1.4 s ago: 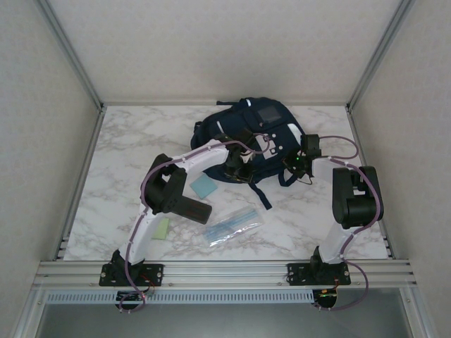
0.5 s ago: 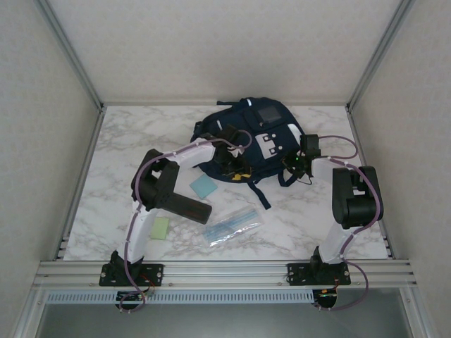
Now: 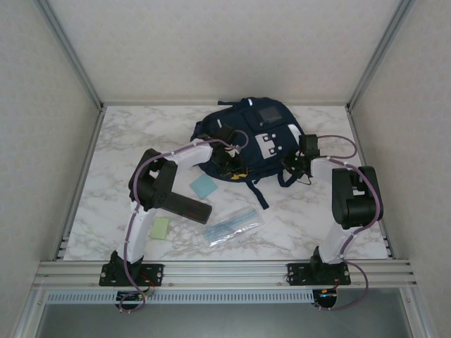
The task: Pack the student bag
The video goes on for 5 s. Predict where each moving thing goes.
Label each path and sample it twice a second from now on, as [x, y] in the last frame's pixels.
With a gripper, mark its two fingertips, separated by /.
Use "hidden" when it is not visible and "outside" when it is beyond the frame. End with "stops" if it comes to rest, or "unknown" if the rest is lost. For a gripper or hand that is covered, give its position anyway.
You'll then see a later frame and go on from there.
navy blue backpack: [249, 140] [249, 139] [250, 137] [251, 137] [254, 140] [253, 143] [252, 145] [257, 144] [264, 144] [269, 147] [268, 147]
blue sticky note pad: [204, 186] [204, 186] [204, 186] [204, 186] [204, 186] [206, 190] [209, 195] stops
left gripper: [244, 175]/[235, 177] [238, 168]/[232, 170] [233, 161]/[228, 163] [231, 156]/[227, 157] [244, 157]/[240, 159] [235, 157]/[230, 158] [219, 155]/[215, 157] [228, 152]/[224, 154] [244, 149]/[241, 152] [261, 154]/[258, 158] [248, 157]/[245, 160]
right gripper: [283, 164]/[282, 160] [285, 163]/[283, 157] [287, 162]/[284, 154] [286, 162]/[281, 151] [270, 168]/[263, 151] [270, 166]/[264, 153] [273, 161]/[269, 156] [287, 154]/[278, 143] [297, 151]/[283, 133] [283, 168]/[274, 150] [276, 158]/[272, 153]

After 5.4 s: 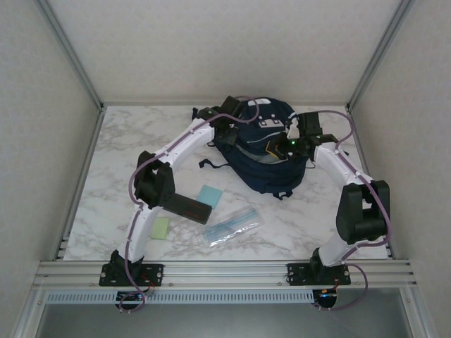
black pencil case: [184, 206] [184, 206] [184, 206] [184, 206] [184, 206] [184, 205] [194, 183] [242, 150] [296, 146] [311, 154] [313, 162]
left gripper: [233, 143]/[228, 144] [211, 130]/[209, 134] [182, 127]/[183, 131] [169, 125]/[171, 130] [168, 125]/[170, 130] [167, 125]/[169, 130] [169, 125]/[171, 130] [200, 127]/[201, 132] [260, 162]/[256, 168] [272, 168]/[267, 173] [271, 162]/[266, 165]
right gripper: [271, 153]/[267, 149] [263, 165]/[247, 155] [220, 191]/[204, 191] [199, 205]/[188, 205] [195, 210]/[192, 203] [190, 215]/[196, 202] [194, 193]/[204, 181] [234, 156]/[248, 150] [287, 151]/[297, 145] [302, 159]/[312, 153] [306, 167]/[312, 160]

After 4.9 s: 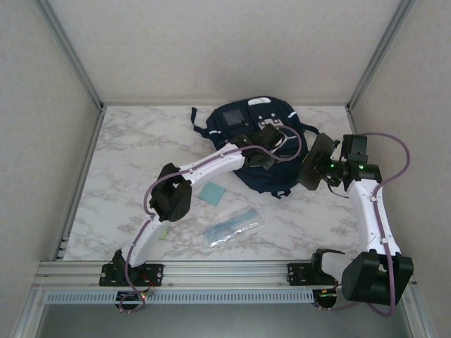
black pencil case: [316, 161] [302, 163] [283, 152] [271, 145] [266, 144] [264, 142] [264, 142] hidden hidden hidden hidden
clear plastic pouch with blue contents: [232, 226] [232, 226] [232, 226] [232, 226] [232, 226] [232, 226] [232, 226] [232, 226] [232, 226] [231, 228] [226, 219]
left gripper: [271, 165]/[267, 168] [267, 150]/[263, 152] [264, 141]/[260, 143] [263, 137]/[259, 139] [263, 135]/[259, 137] [264, 135]/[260, 138] [266, 136]/[262, 139] [254, 148]/[251, 152] [238, 164]/[236, 169] [228, 172]/[227, 177] [224, 169]/[223, 174]
right gripper: [307, 165]/[316, 160] [303, 175]/[297, 162] [288, 165]/[277, 149] [278, 156]/[268, 139] [271, 151]/[264, 139] [272, 159]/[263, 151] [282, 183]/[266, 170] [271, 203]/[259, 190] [255, 222]/[250, 210] [251, 227]/[249, 219] [246, 207]/[244, 201]

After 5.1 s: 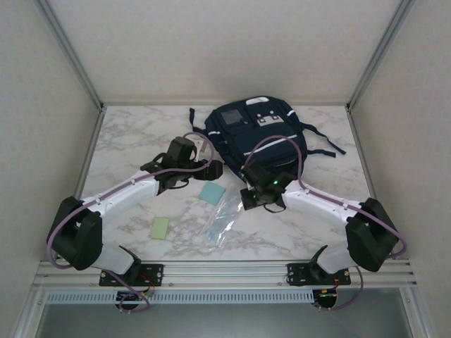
clear plastic pouch with blue contents: [224, 216] [237, 193] [241, 191] [244, 186] [247, 175] [250, 163] [274, 155] [318, 156] [322, 160] [304, 157] hidden
left gripper: [223, 168]/[222, 173] [235, 165]/[233, 173] [242, 167]/[240, 174] [248, 167]/[246, 173] [250, 156]/[249, 161] [251, 145]/[251, 149] [252, 141]/[249, 147] [270, 165]/[264, 172] [272, 170]/[267, 175] [262, 157]/[258, 160] [259, 147]/[255, 150]
right gripper: [245, 203]/[242, 196] [256, 178]/[254, 173] [258, 175]/[256, 170] [259, 173]/[257, 167] [255, 174]/[253, 168] [250, 174]/[250, 170] [268, 170]/[268, 166] [306, 169]/[308, 164] [311, 173]/[313, 167] [296, 170]/[296, 165] [276, 164]/[273, 158]

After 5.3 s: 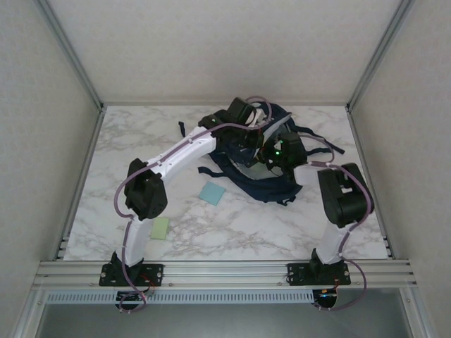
navy blue backpack: [256, 150] [256, 149] [255, 148] [254, 148] [254, 148] [254, 148] [254, 148] [257, 146] [251, 143] stops
left gripper: [261, 144]/[256, 146] [260, 140]/[256, 142] [259, 135]/[255, 138] [258, 131]/[255, 135] [259, 130]/[254, 135] [260, 129]/[254, 135] [234, 131]/[229, 139] [215, 135]/[211, 141] [210, 147]/[206, 152] [207, 154]/[204, 158] [213, 149]/[209, 155]
right gripper: [261, 160]/[259, 154] [265, 160]/[261, 153] [268, 161]/[263, 151] [271, 162]/[266, 151] [275, 168]/[270, 158] [280, 174]/[273, 164] [282, 182]/[274, 172] [276, 184]/[270, 176] [278, 167]/[276, 162] [273, 157]/[266, 146] [226, 165]/[221, 156]

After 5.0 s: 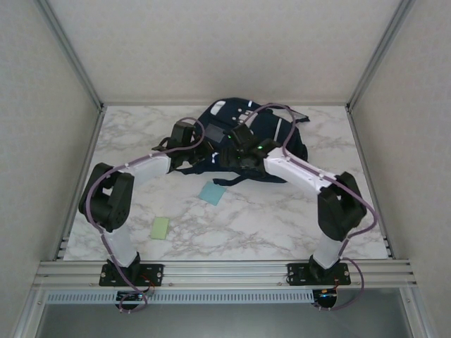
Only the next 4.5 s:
left gripper: [213, 149]/[209, 155] [215, 150]/[211, 156] [214, 150]/[211, 156] [215, 150]/[211, 156] [215, 150]/[210, 156] [213, 150]/[209, 156] [205, 138]/[201, 146] [213, 136]/[196, 155] [221, 160]/[202, 183] [219, 163]/[212, 171]
right gripper: [226, 165]/[221, 156] [226, 164]/[219, 158] [226, 164]/[219, 159] [239, 170]/[234, 165] [246, 172]/[240, 168] [245, 171]/[240, 167] [250, 174]/[245, 172] [250, 173]/[244, 171] [236, 163]/[230, 159] [239, 169]/[233, 166]

